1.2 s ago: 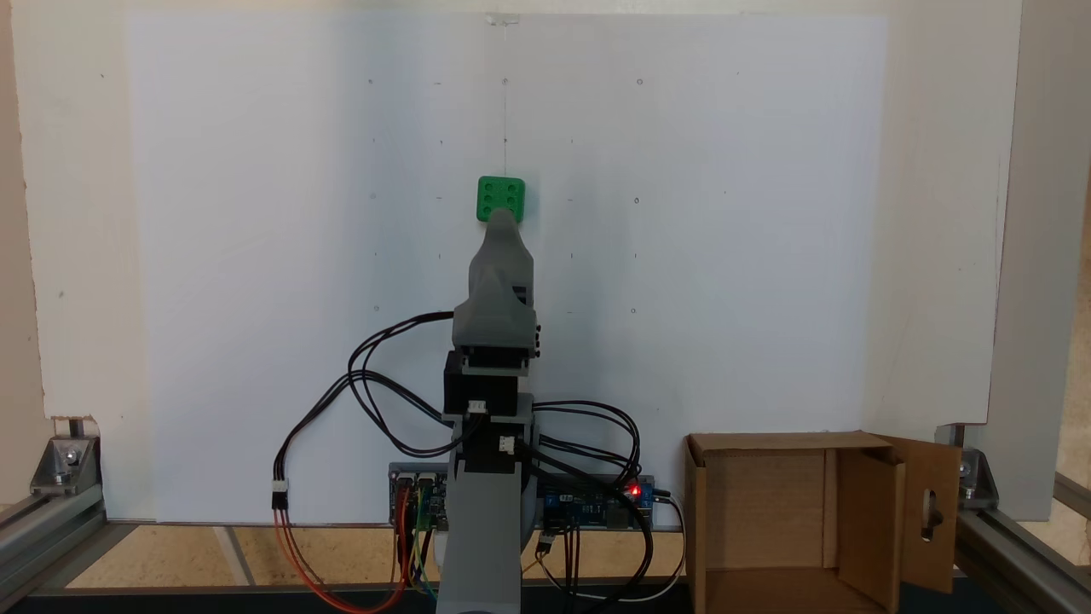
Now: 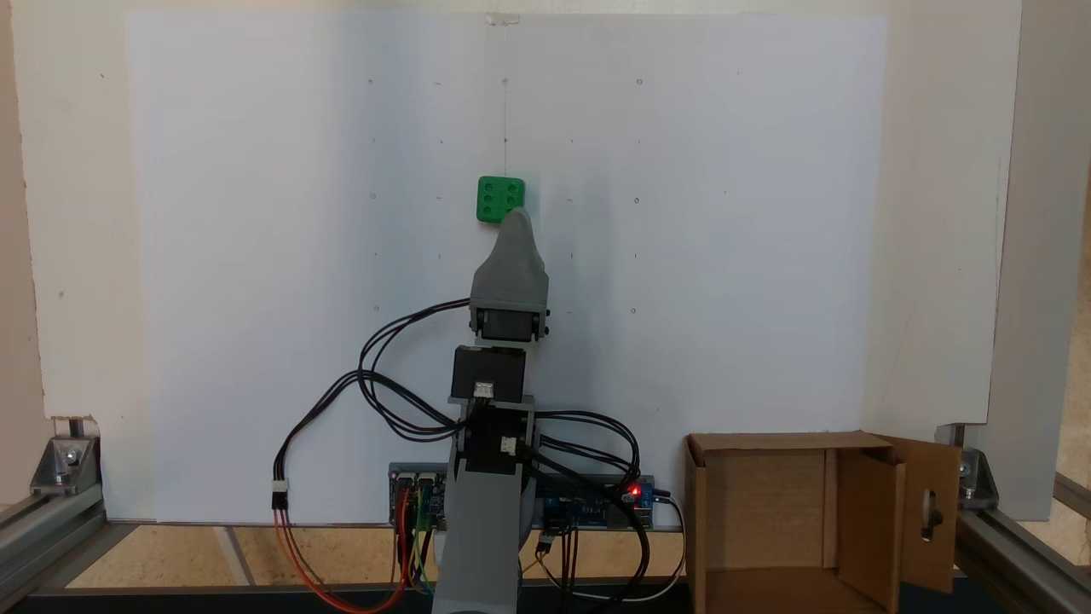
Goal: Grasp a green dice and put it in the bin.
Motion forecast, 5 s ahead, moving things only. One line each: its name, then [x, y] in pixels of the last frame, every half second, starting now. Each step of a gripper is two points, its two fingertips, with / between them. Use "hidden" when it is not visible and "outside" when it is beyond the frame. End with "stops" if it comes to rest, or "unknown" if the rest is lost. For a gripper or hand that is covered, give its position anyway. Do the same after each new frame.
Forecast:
gripper: [510, 224]/[514, 222] [511, 224]/[515, 223] [509, 229]/[514, 221] [524, 145]/[521, 170] [514, 172]/[506, 230] [507, 210]/[499, 283] [511, 152]/[503, 224] [509, 138]/[501, 211] [510, 139]/[502, 209] stops

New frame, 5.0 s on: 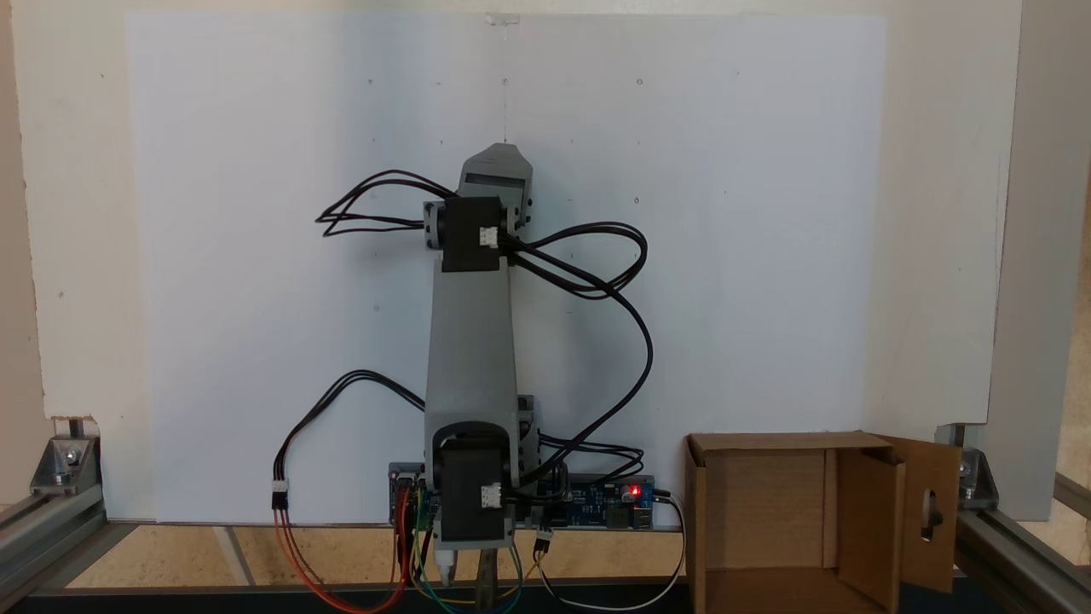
gripper: [502, 136]/[495, 204] [506, 135]/[498, 197] [507, 148]/[501, 196] [505, 164]/[500, 196] [537, 169]/[523, 205] [793, 360]/[754, 376] [862, 569]/[822, 566] [900, 565]/[824, 560] [873, 277]/[790, 304] [478, 145]/[485, 203] [496, 136]/[501, 166]

